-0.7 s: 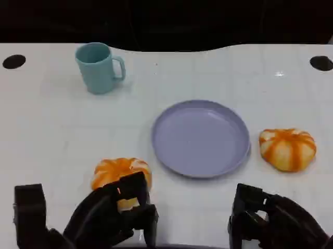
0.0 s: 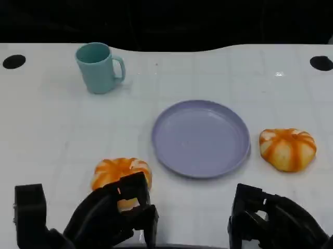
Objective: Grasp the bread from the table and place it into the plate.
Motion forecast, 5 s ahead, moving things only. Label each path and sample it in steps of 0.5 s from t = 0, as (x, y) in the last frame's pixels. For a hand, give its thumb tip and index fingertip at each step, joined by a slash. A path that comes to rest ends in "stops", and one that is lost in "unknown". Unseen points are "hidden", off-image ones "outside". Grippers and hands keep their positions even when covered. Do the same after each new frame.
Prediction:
orange striped bread roll: (122, 183) (122, 183) (122, 183) (122, 183) (122, 183) (123, 181) (124, 174) (124, 162) (123, 151) (148, 144) (173, 137)
left black robot hand: (155, 210)/(151, 246) (153, 207)/(160, 194) (146, 209)/(159, 155) (134, 211)/(149, 146) (125, 209)/(142, 150) (121, 205)/(138, 159) (123, 194)/(136, 156) (127, 183)/(134, 145) (131, 171)/(133, 133) (155, 164)/(158, 126) (178, 157)/(184, 119)

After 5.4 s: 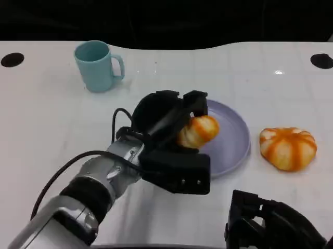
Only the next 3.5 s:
orange striped bread roll: (193, 131) (197, 135) (200, 139) stops
left black robot hand: (197, 151)/(205, 113) (196, 152)/(209, 103) (194, 153)/(210, 97) (189, 155)/(196, 105) (166, 174)/(173, 164) (158, 203)/(152, 233) (155, 213)/(149, 246) (153, 212)/(148, 246)
right black robot hand: (229, 227)/(233, 248) (228, 227)/(232, 248) (228, 226)/(232, 248) (230, 223)/(235, 248) (231, 225)/(235, 248) (231, 224)/(235, 248) (232, 224)/(236, 248) (232, 221)/(236, 248)

